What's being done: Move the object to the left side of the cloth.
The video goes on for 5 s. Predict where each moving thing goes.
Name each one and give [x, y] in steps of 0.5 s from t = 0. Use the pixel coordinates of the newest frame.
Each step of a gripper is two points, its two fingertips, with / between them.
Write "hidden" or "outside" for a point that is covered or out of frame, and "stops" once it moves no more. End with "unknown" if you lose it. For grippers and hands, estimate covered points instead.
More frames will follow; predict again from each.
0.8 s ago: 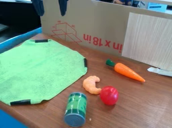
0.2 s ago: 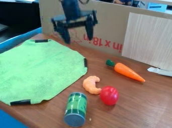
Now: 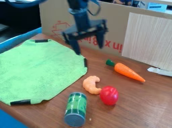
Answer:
orange toy carrot: [126, 71] [126, 71] [126, 71] [126, 71] [126, 71] [126, 71] [117, 57] [78, 44] [33, 35] [13, 39] [1, 46]
black robot gripper: [78, 55]/[101, 48] [107, 62]/[125, 53] [124, 68]/[138, 58] [124, 70]/[137, 61] [123, 73]/[135, 66] [122, 76]/[132, 70] [113, 64]/[123, 58] [74, 51]/[86, 47] [28, 41]/[42, 38] [11, 42]/[22, 41] [0, 48]/[10, 48]

